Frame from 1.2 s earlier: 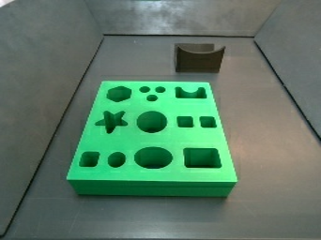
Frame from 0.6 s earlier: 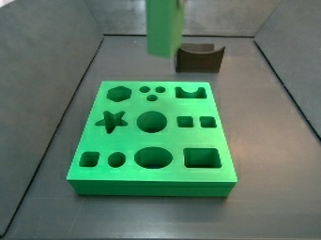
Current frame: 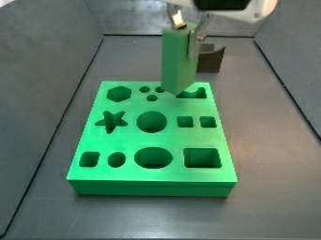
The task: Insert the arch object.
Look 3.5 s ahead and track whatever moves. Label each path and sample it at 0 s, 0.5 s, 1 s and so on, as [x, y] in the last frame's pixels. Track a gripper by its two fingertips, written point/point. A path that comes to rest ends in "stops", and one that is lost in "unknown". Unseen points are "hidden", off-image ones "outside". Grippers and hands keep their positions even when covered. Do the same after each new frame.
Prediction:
green arch block: [180, 59] [180, 68] [181, 75] [182, 72] [191, 66] [193, 68] [196, 68] [190, 74]
robot gripper: [178, 47]/[194, 57] [179, 57]/[189, 67] [180, 65]/[184, 76] [182, 63]/[182, 74] [191, 58]/[192, 68] [193, 59]/[194, 69] [195, 60]/[197, 70] [190, 68]/[191, 79]

